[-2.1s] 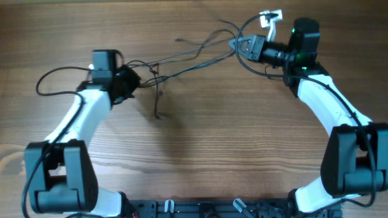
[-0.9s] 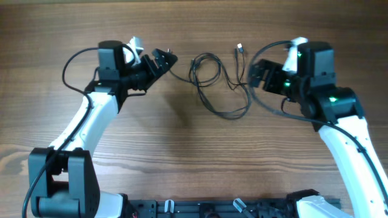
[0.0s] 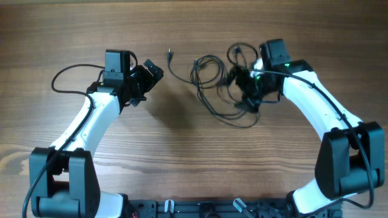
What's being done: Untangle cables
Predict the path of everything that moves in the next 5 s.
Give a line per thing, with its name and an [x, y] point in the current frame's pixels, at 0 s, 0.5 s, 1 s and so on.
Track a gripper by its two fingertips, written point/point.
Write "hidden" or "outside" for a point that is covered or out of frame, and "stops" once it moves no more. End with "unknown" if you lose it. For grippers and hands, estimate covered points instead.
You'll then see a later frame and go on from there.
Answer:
robot's left gripper: [145, 91]/[162, 71] [145, 93]/[162, 74] [145, 96]/[163, 76] [161, 96]/[180, 78] [199, 83]/[217, 67] [222, 91]/[226, 75] [232, 79]/[232, 79] [201, 62]/[201, 62] [215, 83]/[221, 68] [226, 92]/[229, 75] [238, 77]/[238, 77]
robot's right gripper: [217, 85]/[235, 105] [219, 76]/[239, 93] [233, 77]/[251, 93] [220, 75]/[231, 82] [221, 78]/[236, 88] [221, 79]/[235, 87] [223, 85]/[238, 93] [267, 74]/[285, 96] [254, 79]/[275, 94] [241, 79]/[261, 93] [240, 78]/[260, 91]

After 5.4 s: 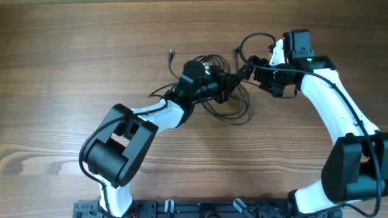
long thin black cable: [209, 86] [209, 86] [209, 86] [209, 86] [209, 86] [209, 86] [209, 86] [209, 86] [209, 86] [207, 85] [188, 80]
thin black cable: [232, 90] [232, 90] [232, 90] [231, 91] [230, 92] [230, 92] [231, 92] [233, 93] [235, 93] [234, 91] [253, 73]
robot's left gripper: [245, 77]/[245, 77] [247, 76]/[247, 76] [218, 81]/[222, 70] [170, 75]/[181, 56] [115, 67]/[135, 47] [111, 67]/[131, 47] [119, 74]/[139, 54] [160, 87]/[182, 73] [178, 91]/[200, 79] [181, 87]/[201, 75] [160, 91]/[160, 91]
robot's right gripper: [239, 73]/[261, 86] [252, 67]/[274, 82] [276, 64]/[297, 78] [262, 61]/[287, 69] [199, 81]/[211, 79] [193, 81]/[204, 81] [197, 86]/[199, 86] [206, 79]/[206, 79] [202, 74]/[202, 74] [197, 67]/[197, 68] [255, 36]/[255, 36]

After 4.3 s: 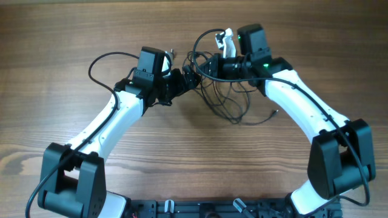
long thin black cable: [209, 86] [203, 84] [165, 74] [149, 91] [149, 93] [160, 91] [182, 85] [183, 79] [170, 74] [170, 74] [166, 78]
thin black cable: [235, 93] [232, 88] [285, 50] [352, 54] hidden [381, 115] stops
robot's left gripper: [179, 91]/[201, 78] [186, 87]/[186, 87] [114, 93]/[114, 93] [83, 103]/[83, 103] [83, 109]/[83, 108] [103, 99]/[103, 99] [181, 62]/[181, 62] [157, 56]/[172, 53] [93, 94]/[110, 69] [95, 104]/[112, 79] [95, 106]/[112, 81]
robot's right gripper: [198, 70]/[198, 70] [213, 53]/[213, 53] [334, 22]/[334, 22] outside outside outside [387, 43]/outside [241, 48]/[263, 47] [174, 81]/[195, 65] [155, 90]/[176, 76] [138, 113]/[156, 98]

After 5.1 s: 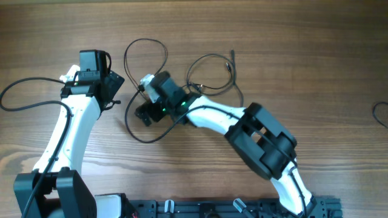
long thin black cable: [165, 79] [165, 79] hidden hidden [373, 40] [367, 44] stops
thin black cable: [380, 114] [380, 114] [380, 114] [380, 114] hidden [380, 114] [380, 114] [383, 117] [386, 119] stops
robot's right gripper: [137, 113]/[156, 97] [152, 100]/[153, 100] outside outside [359, 32]/[369, 40] outside outside outside outside [266, 50]/[288, 59] [236, 80]/[258, 82]

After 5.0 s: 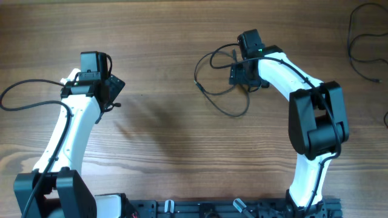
short thick black cable: [224, 83] [236, 80] [259, 71] [283, 62] [285, 62] [285, 51] [286, 40] [306, 42] [318, 45] [315, 44] [312, 42]
robot's right gripper: [236, 81]/[257, 83] [246, 92]/[247, 92] [330, 57]/[330, 57] [289, 47]/[312, 46] [291, 67]/[314, 82] [304, 69]/[304, 69] [298, 8]/[298, 8] [362, 32]/[363, 32] [321, 51]/[337, 60] [331, 49]/[333, 50] [321, 46]/[350, 47]

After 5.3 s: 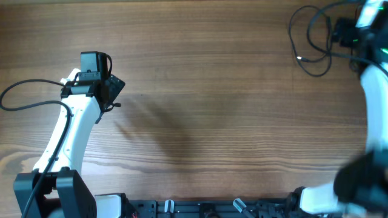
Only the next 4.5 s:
robot's right gripper: [343, 21]/[381, 25] [309, 103]/[336, 123] [309, 121]/[338, 144] [285, 110]/[314, 112] [268, 115]/[301, 101] [278, 112]/[310, 110] [278, 112]/[313, 109] stops

